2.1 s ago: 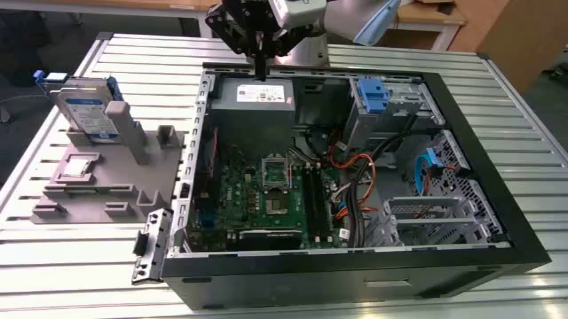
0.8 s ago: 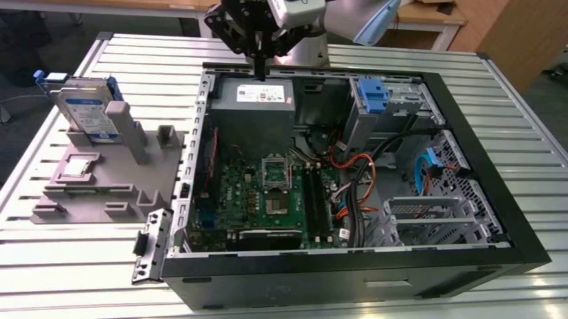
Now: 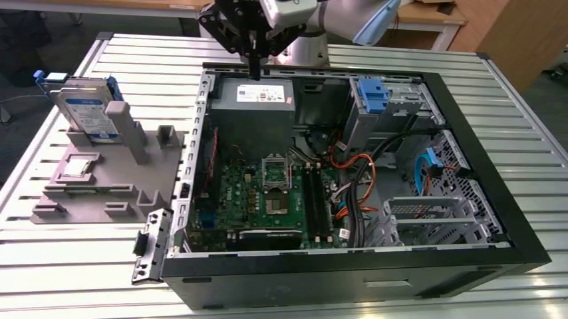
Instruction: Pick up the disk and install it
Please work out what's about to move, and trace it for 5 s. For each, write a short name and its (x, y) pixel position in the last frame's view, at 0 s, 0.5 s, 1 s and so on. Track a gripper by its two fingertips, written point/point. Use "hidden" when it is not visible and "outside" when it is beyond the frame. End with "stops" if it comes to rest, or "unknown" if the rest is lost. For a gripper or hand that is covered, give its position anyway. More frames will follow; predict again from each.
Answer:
gripper: (257, 76)/(256, 76) (251, 75)/(250, 75) (245, 75)/(244, 75) (238, 74)/(237, 74) (231, 73)/(230, 73) (224, 72)/(223, 72) (217, 72)/(216, 72) (215, 72)/(214, 72) (214, 72)/(214, 72) (208, 72)/(207, 72) (206, 72)/(206, 72)

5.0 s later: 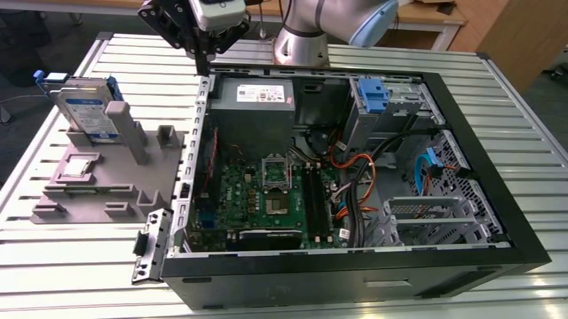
gripper: (206, 72)/(206, 72) (206, 72)/(206, 72) (206, 72)/(205, 72) (201, 72)/(201, 72) (195, 72)/(195, 72) (190, 72)/(190, 72) (186, 72)/(186, 72) (182, 71)/(181, 71) (178, 71)/(177, 71) (174, 71)/(174, 71) (171, 71)/(171, 71)

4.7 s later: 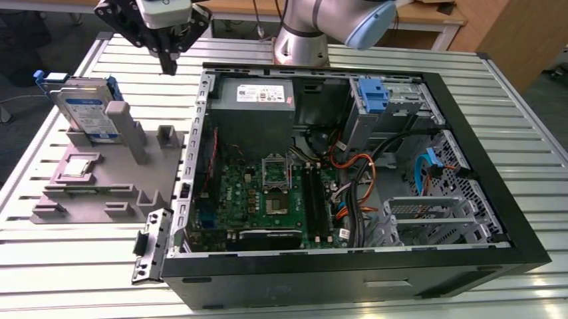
gripper: (173, 71)/(172, 71) (170, 71)/(169, 71) (167, 71)/(167, 71) (165, 71)/(165, 71) (162, 71)/(162, 71) (158, 71)/(158, 71) (155, 71)/(154, 71) (151, 70)/(150, 70) (147, 70)/(147, 70) (144, 70)/(144, 70) (141, 70)/(141, 70)

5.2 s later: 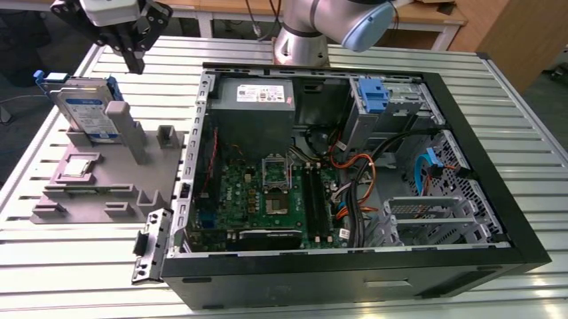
gripper: (140, 70)/(140, 70) (137, 70)/(137, 70) (135, 70)/(134, 70) (132, 70)/(132, 70) (130, 70)/(129, 70) (128, 70)/(127, 70) (126, 70)/(126, 69) (125, 69)/(124, 69) (123, 69)/(123, 69) stops

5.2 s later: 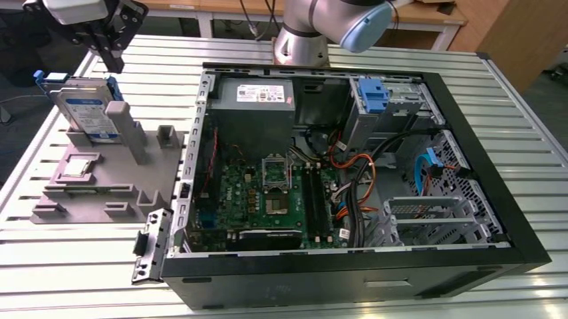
gripper: (120, 69)/(119, 69) (118, 69)/(118, 69) (116, 69)/(116, 69) (115, 69)/(114, 69) (113, 69)/(112, 69) (109, 69)/(109, 69) (108, 69)/(107, 69) (107, 69)/(107, 69) (107, 69)/(106, 69) (105, 69)/(105, 69) (101, 70)/(100, 70)

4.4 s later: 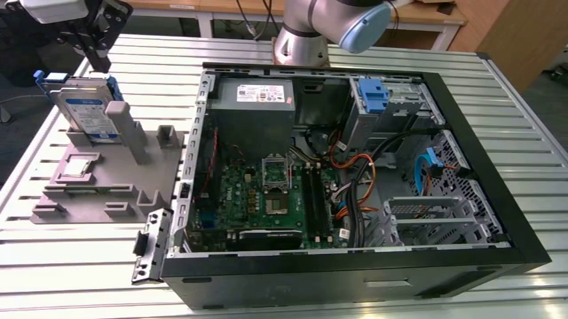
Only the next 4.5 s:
gripper: (106, 69)/(106, 69) (102, 70)/(101, 70) (98, 72)/(97, 71) (93, 72)/(93, 72) (91, 72)/(91, 72) (89, 72)/(89, 72) (87, 73)/(86, 73) (85, 74)/(85, 74) stops

